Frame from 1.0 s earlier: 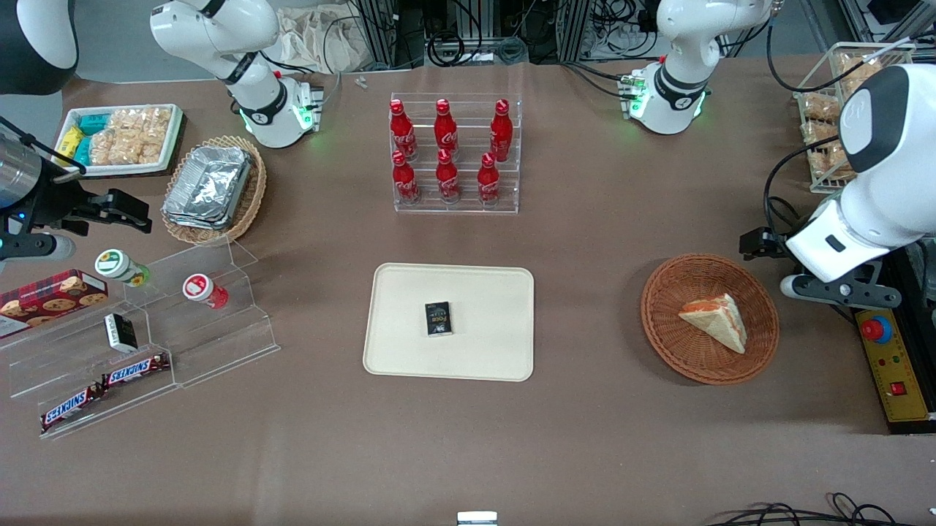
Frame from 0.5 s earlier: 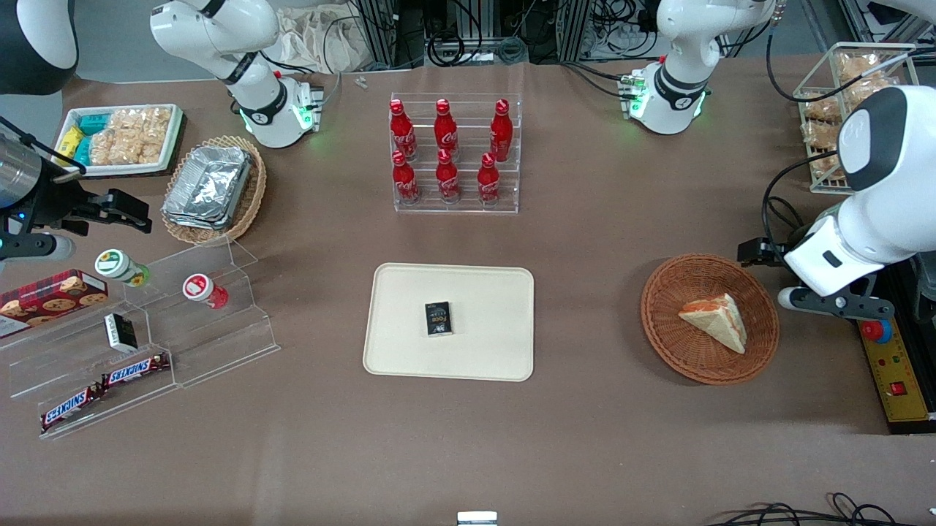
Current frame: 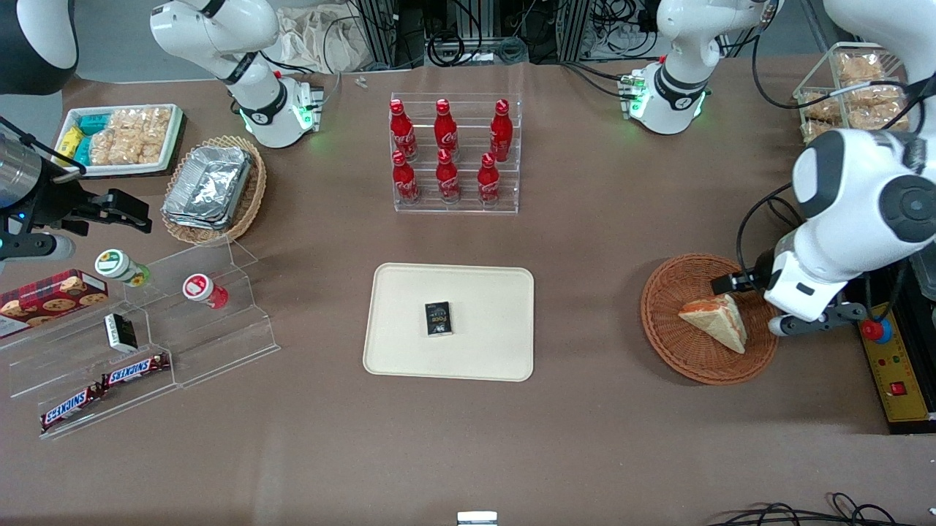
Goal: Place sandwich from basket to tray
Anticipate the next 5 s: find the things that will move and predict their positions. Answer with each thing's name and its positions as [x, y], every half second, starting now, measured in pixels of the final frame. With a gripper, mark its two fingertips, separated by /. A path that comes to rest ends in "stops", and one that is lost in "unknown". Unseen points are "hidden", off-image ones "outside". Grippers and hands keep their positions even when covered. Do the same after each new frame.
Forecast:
triangular sandwich: [717, 320] [717, 320] [717, 320] [717, 320] [717, 320] [718, 323] hidden hidden [547, 330] [522, 332] [508, 332]
gripper: [719, 299]/[765, 288] [714, 308]/[748, 288] [716, 318]/[743, 292] [711, 324]/[735, 298] [706, 327]/[727, 299] [711, 326]/[719, 314] [720, 323]/[726, 316] [637, 297]/[646, 293] [547, 297]/[555, 295] [511, 315]/[518, 314] [495, 325]/[514, 322]

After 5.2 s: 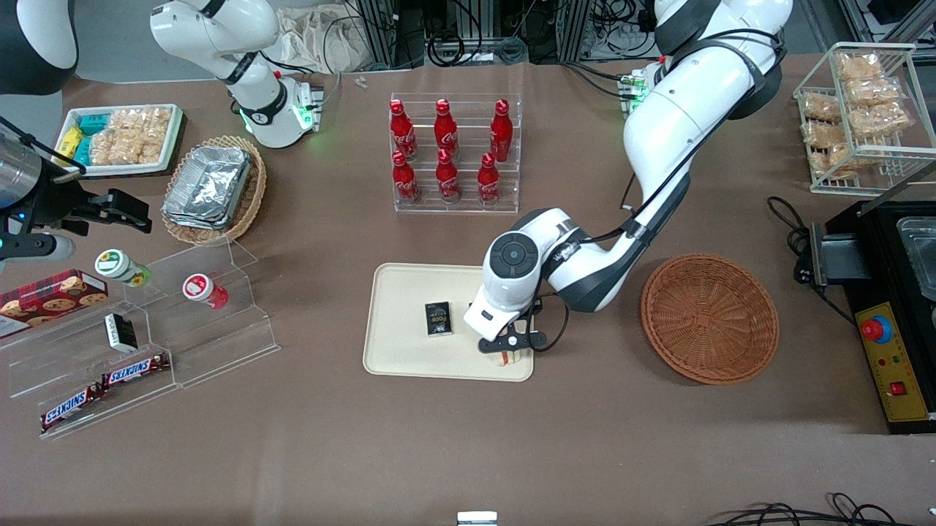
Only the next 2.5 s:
gripper: [488, 326]/[519, 322] [494, 333]/[536, 326] [566, 322]/[613, 310] [649, 277]/[699, 267] [700, 266]/[753, 258] unknown

